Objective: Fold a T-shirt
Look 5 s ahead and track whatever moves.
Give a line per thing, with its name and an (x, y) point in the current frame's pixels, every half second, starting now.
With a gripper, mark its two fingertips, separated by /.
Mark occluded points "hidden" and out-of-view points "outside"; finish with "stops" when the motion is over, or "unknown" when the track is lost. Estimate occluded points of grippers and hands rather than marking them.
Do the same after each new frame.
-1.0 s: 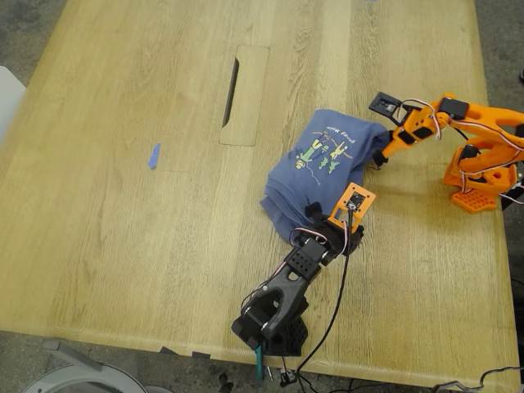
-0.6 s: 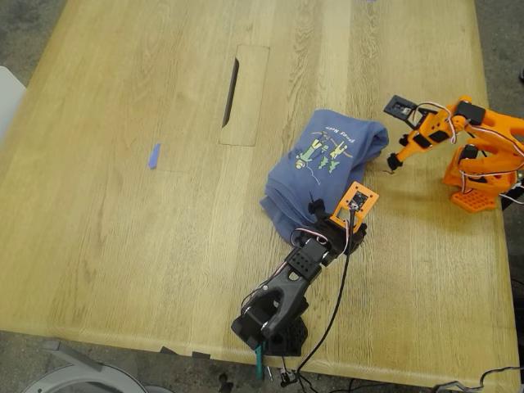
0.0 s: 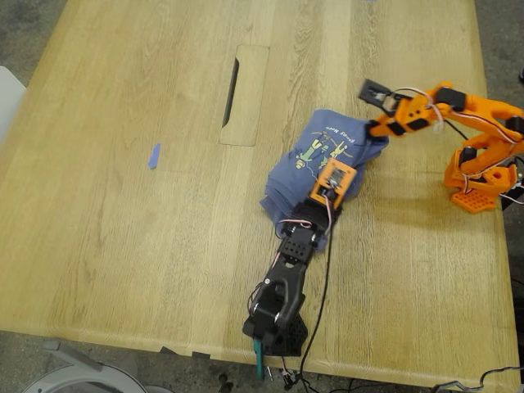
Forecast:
left gripper: (327, 185)/(332, 188) (297, 178)/(302, 178) (275, 186)/(280, 186) (267, 191)/(272, 191) (280, 187)/(285, 188) (293, 183)/(298, 184) (284, 185)/(288, 185) (274, 186)/(279, 186) (241, 196)/(245, 195) (213, 231)/(217, 228) (186, 293)/(188, 289)
right gripper: (367, 136)/(365, 133) (323, 155)/(322, 151) (332, 162)/(331, 158) (350, 159)/(349, 155) (337, 156)/(336, 152) (325, 152)/(323, 148) (345, 153)/(344, 149) (365, 154)/(364, 150) (388, 150)/(387, 146) (412, 136)/(412, 133) (446, 125)/(447, 122)

